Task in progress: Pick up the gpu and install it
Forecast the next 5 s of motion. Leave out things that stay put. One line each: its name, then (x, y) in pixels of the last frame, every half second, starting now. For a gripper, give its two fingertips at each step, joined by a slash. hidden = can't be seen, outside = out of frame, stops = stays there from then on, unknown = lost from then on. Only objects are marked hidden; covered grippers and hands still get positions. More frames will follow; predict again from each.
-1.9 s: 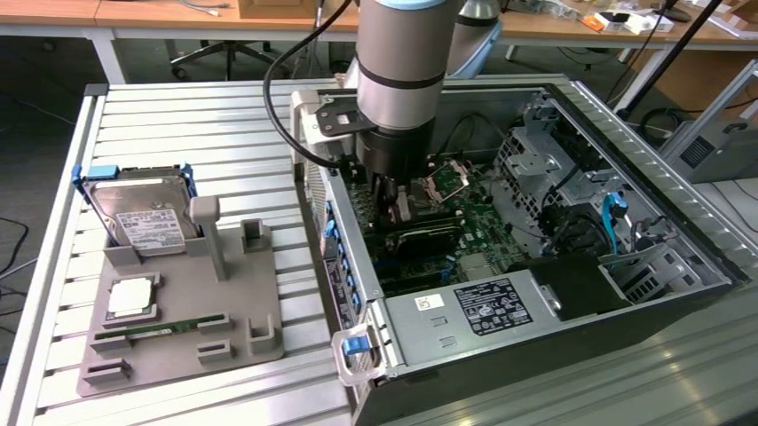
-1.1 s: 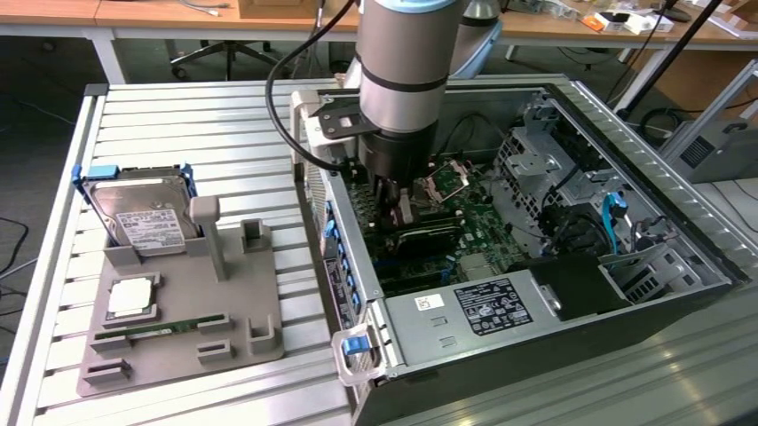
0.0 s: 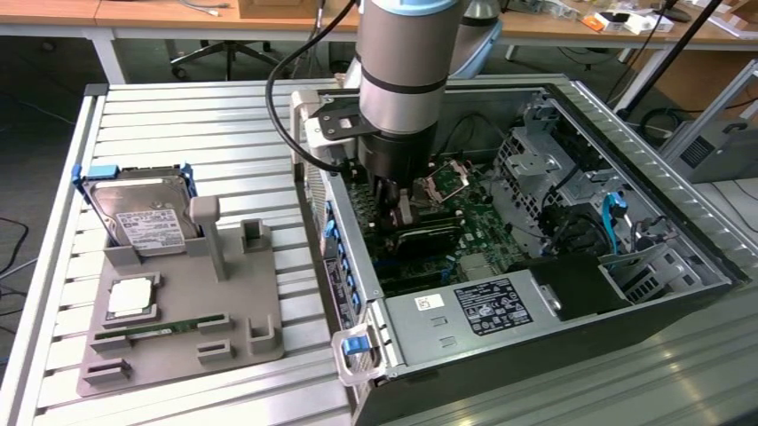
gripper: (382, 232)/(383, 232) (382, 233)/(382, 233) (382, 233)/(382, 233) (382, 234)/(382, 234) (382, 234)/(382, 235) (384, 226)/(384, 227) (386, 219)/(386, 219) (376, 220)/(376, 221) (373, 221)/(373, 221) (367, 222)/(367, 222) (366, 222)/(366, 222)

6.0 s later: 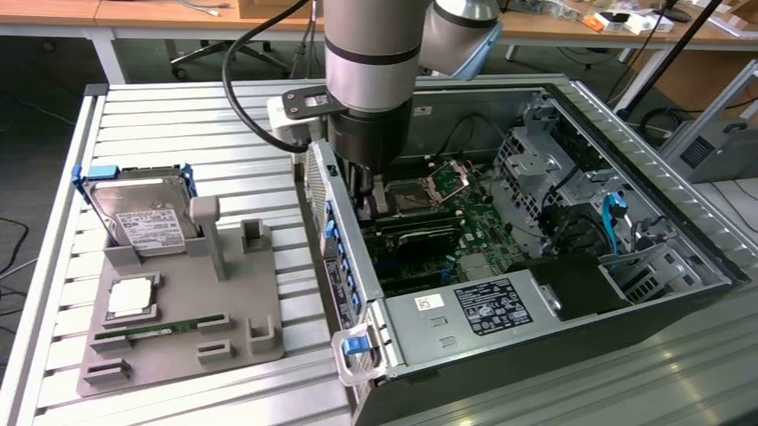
gripper: (361, 222)/(362, 223) (359, 223)/(360, 223) (357, 223)/(357, 224) (357, 224)/(357, 224) (355, 224)/(356, 225) (356, 224)/(356, 225) (362, 224)/(362, 224) (370, 223)/(370, 224) (377, 224)/(377, 225) (382, 229)/(382, 230) (382, 233)/(382, 234)

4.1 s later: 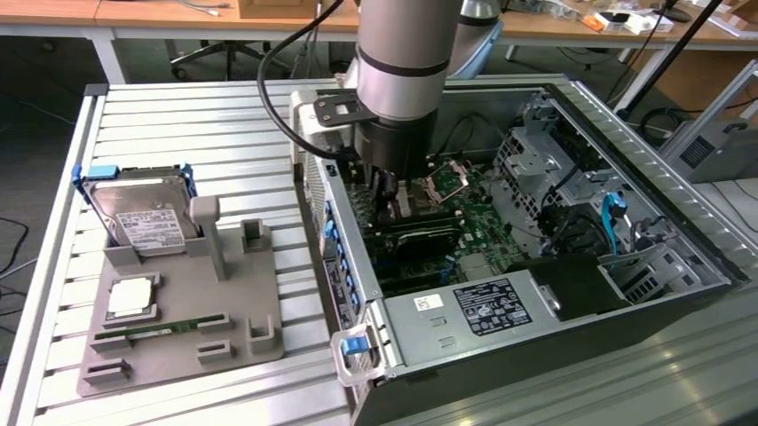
gripper: (379, 225)/(379, 225) (382, 230)/(382, 231) (381, 234)/(381, 235) (380, 238)/(381, 238) (380, 239)/(380, 239) (382, 235)/(382, 235) (388, 229)/(388, 229) (407, 225)/(407, 226) (426, 221)/(427, 222) (446, 216)/(447, 216) (453, 214)/(453, 214)

